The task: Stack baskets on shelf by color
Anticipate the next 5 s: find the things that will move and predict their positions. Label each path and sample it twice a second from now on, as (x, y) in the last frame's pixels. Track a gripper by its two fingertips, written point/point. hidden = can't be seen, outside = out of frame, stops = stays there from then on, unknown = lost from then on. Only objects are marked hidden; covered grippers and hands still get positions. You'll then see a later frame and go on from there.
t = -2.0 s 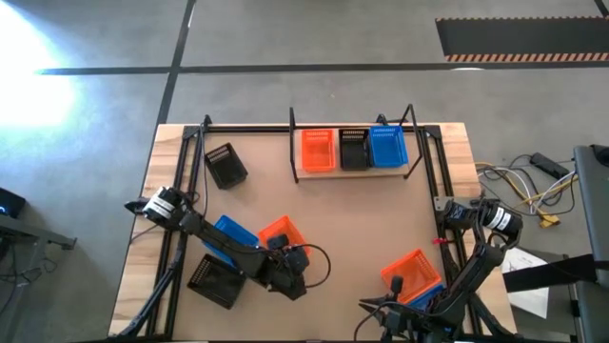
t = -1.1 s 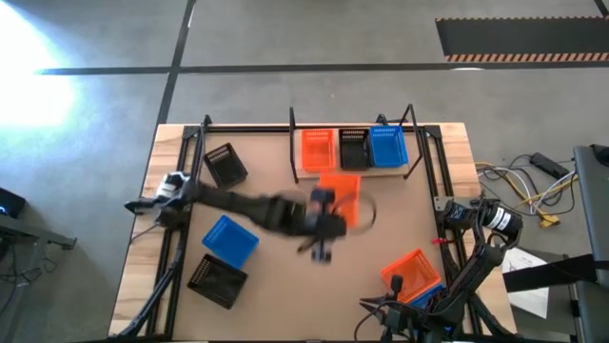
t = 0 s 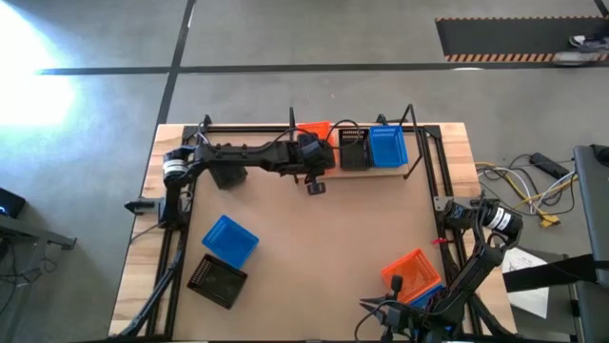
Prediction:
blue plastic basket: (423, 300) (423, 300) (424, 301) (424, 302) (426, 305) (430, 309) (432, 311) (415, 324) (374, 297) (360, 164) (387, 135)
orange plastic basket: (410, 276) (410, 276) (410, 276) (410, 276) (410, 276) (410, 276) (410, 276) (402, 265) (389, 248) stops
robot's left gripper: (323, 163)/(323, 163) (323, 159)/(324, 166) (326, 177)/(326, 185) (312, 166)/(313, 172) (318, 213)/(320, 220) (324, 279)/(325, 287) (325, 280)/(325, 287) (324, 280)/(325, 287) (325, 280)/(326, 287) (327, 275)/(328, 282) (333, 254)/(334, 260)
robot's right gripper: (360, 304)/(361, 303) (360, 305)/(361, 303) (360, 305)/(361, 303) (360, 304)/(361, 303) (369, 326)/(369, 324) outside (412, 338)/(417, 329) outside outside (360, 184)/(360, 184) (391, 141)/(391, 141)

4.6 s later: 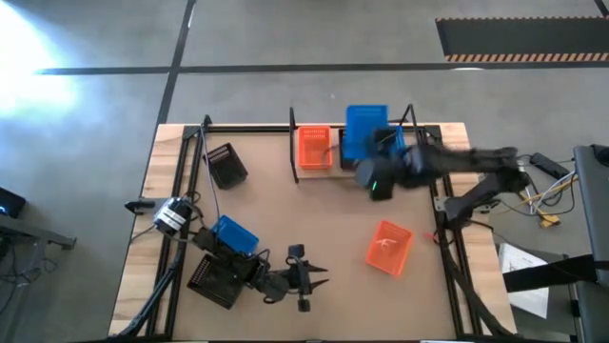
blue plastic basket: (366, 132) (392, 136) (389, 144) (390, 144) (389, 141) (391, 143) (392, 149) (391, 152) (387, 151) (389, 147) (389, 146)
robot's left gripper: (328, 272)/(329, 279) (334, 248)/(335, 254) (335, 249)/(336, 256) (334, 254)/(335, 261) (329, 273)/(329, 281) stops
robot's right gripper: (368, 159)/(369, 159) (390, 145)/(390, 144) (386, 154)/(386, 153) (389, 153)/(390, 145) (384, 158)/(385, 153) (385, 157)/(385, 157) (383, 165)/(383, 163) (382, 169)/(383, 162) (382, 168)/(382, 167) (386, 164)/(386, 158) (383, 186)/(385, 181)

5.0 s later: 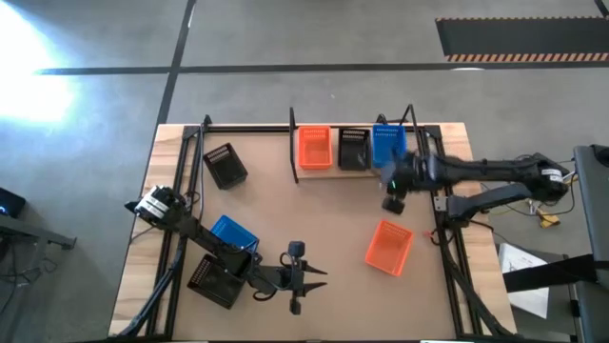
orange plastic basket: (389, 248) (389, 248) (389, 248) (388, 247) (383, 242) (348, 225) (328, 163) (317, 139) (318, 140) (317, 144) (316, 146)
robot's left gripper: (327, 274)/(327, 282) (343, 264)/(342, 271) (363, 273)/(357, 285) (380, 260)/(374, 274) (370, 263)/(369, 264) (337, 242)/(337, 242) (320, 184)/(320, 184) (311, 156)/(311, 156) stops
robot's right gripper: (383, 186)/(385, 181) (387, 246)/(387, 244) (385, 257)/(386, 256) (384, 273)/(384, 272) (377, 284)/(377, 282) (368, 316)/(368, 314) (372, 324)/(372, 323) stops

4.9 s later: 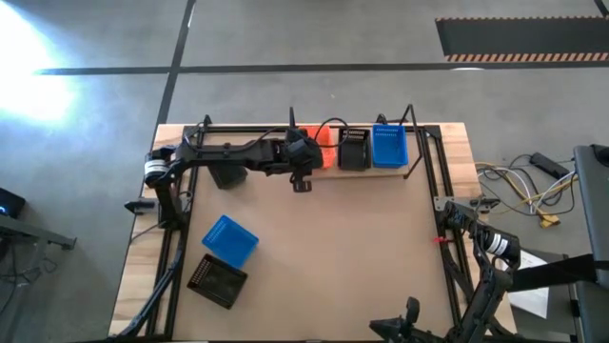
robot's left gripper: (311, 156)/(312, 161) (310, 153)/(310, 155) (313, 156)/(314, 163) (314, 159)/(314, 162) (315, 159)/(315, 159) (321, 157)/(321, 158) (317, 151)/(318, 163) (316, 159)/(316, 163) (318, 161)/(318, 161) (324, 167)/(324, 167) (324, 160)/(324, 170)

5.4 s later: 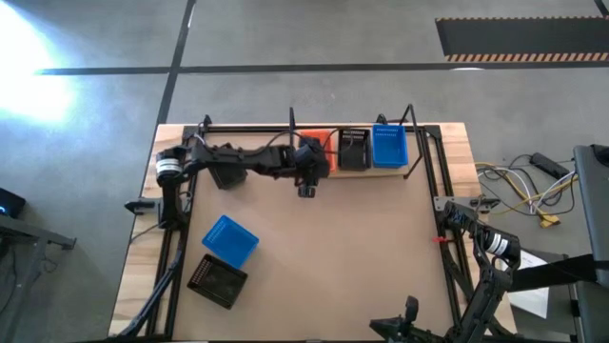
robot's left gripper: (322, 162)/(321, 173) (325, 158)/(324, 169) (342, 163)/(342, 174) (350, 166)/(350, 176) (349, 167)/(349, 170) (354, 168)/(354, 170) (351, 161)/(352, 170) (350, 165)/(350, 168) (358, 168)/(358, 168) (353, 167)/(353, 167) (351, 167)/(351, 167)

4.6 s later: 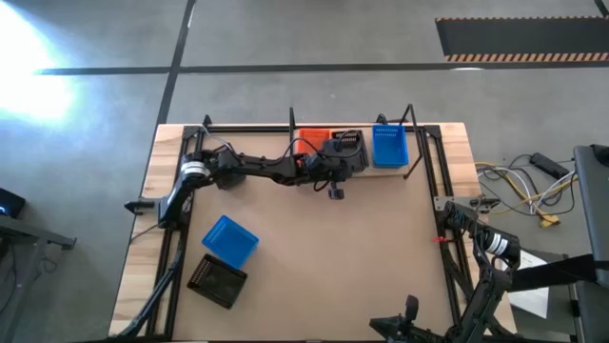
blue plastic basket: (230, 241) (230, 241) (230, 241) (230, 241) (230, 241) (230, 241) (230, 240) (266, 254) (295, 273) (298, 279) (298, 279)
robot's left gripper: (352, 166)/(352, 167) (351, 166)/(351, 167) (351, 162)/(352, 171) (308, 212)/(307, 221) (251, 253)/(253, 262) (240, 258)/(243, 266) (248, 244)/(255, 257) (268, 258)/(268, 258) (288, 302)/(288, 302) stops
robot's right gripper: (371, 323)/(372, 321) (371, 323)/(372, 321) (371, 323)/(372, 321) (370, 314)/(371, 312) (364, 294)/(364, 292) (356, 287)/(357, 286) (357, 294)/(358, 292) (357, 295)/(358, 293) (353, 289)/(354, 284) (335, 268)/(330, 261) (322, 266)/(316, 264)

